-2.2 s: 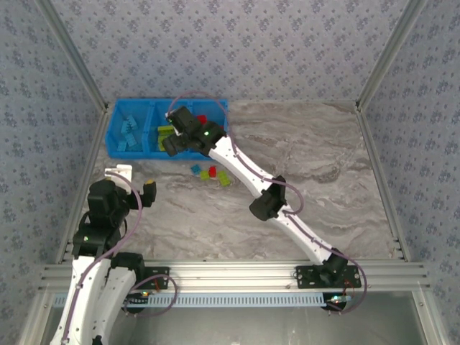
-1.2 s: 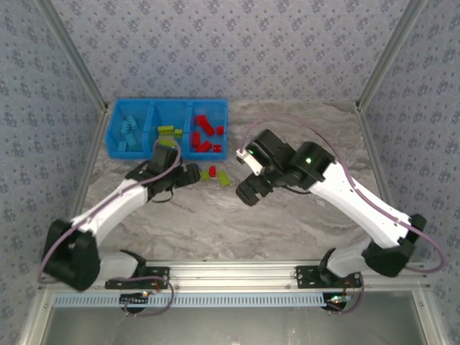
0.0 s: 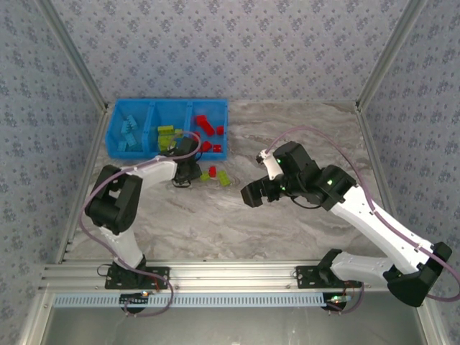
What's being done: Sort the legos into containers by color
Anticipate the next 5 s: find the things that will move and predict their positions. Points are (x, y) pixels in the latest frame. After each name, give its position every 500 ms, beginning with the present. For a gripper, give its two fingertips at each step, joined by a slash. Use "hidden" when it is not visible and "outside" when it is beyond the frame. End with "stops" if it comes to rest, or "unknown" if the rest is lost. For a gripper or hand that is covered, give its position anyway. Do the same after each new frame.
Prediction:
long green lego brick: (224, 178) (224, 178) (224, 178) (224, 178) (224, 178) hidden hidden hidden (173, 134) hidden (132, 210)
robot's left gripper: (187, 176)/(193, 173) (145, 140)/(151, 136) (126, 133)/(133, 127) (127, 133)/(136, 124) (165, 159)/(179, 164) (174, 185)/(187, 198) (171, 183)/(185, 197) (145, 173)/(169, 182) (121, 171)/(148, 174) stops
robot's right gripper: (244, 193)/(267, 182) (239, 193)/(261, 183) (244, 195)/(265, 185) (243, 193)/(265, 186) (227, 189)/(250, 181) (215, 181)/(231, 176) (221, 183)/(229, 180) (209, 172)/(216, 169) (177, 143)/(183, 141) (170, 132)/(182, 127) (186, 146)/(198, 140)

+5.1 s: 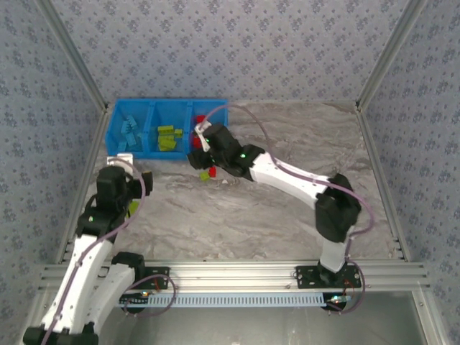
long green lego brick: (132, 210) (132, 210) hidden hidden hidden (170, 127) (177, 134) stops
robot's left gripper: (118, 173)/(145, 173) (124, 203)/(139, 185) (123, 218)/(134, 198) (129, 216)/(137, 203) (145, 175)/(154, 163) (158, 127)/(171, 116) (162, 128)/(182, 119) (179, 190)/(197, 204) (166, 189)/(188, 205) stops
robot's right gripper: (192, 155)/(205, 149) (221, 189)/(243, 177) (240, 191)/(261, 184) (242, 194)/(262, 187) (242, 193)/(263, 187) (245, 194)/(266, 188) (242, 193)/(264, 190) (213, 177)/(229, 178) (207, 167)/(218, 169) (212, 169)/(217, 170) (211, 148)/(216, 147)

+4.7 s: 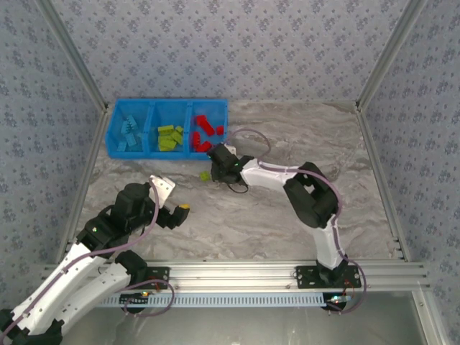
small green lego brick: (204, 175) (204, 175) (204, 175) (204, 175) (204, 175) hidden hidden hidden hidden hidden (165, 144)
robot's left gripper: (164, 189)/(186, 205) (164, 189)/(186, 205) (162, 191)/(184, 200) (181, 184)/(202, 180) (199, 175)/(213, 171) (198, 180)/(205, 178) (178, 146)/(185, 144) (162, 124)/(173, 119) (176, 149)/(198, 148) (141, 177)/(169, 178) (129, 176)/(154, 175)
robot's right gripper: (217, 172)/(223, 173) (208, 126)/(216, 126) (214, 139)/(227, 137) (248, 173)/(270, 166) (254, 187)/(278, 181) (253, 188)/(276, 182) (252, 186)/(276, 181) (254, 187)/(278, 182) (288, 173)/(317, 174) (316, 176)/(342, 181) (312, 165)/(337, 168)

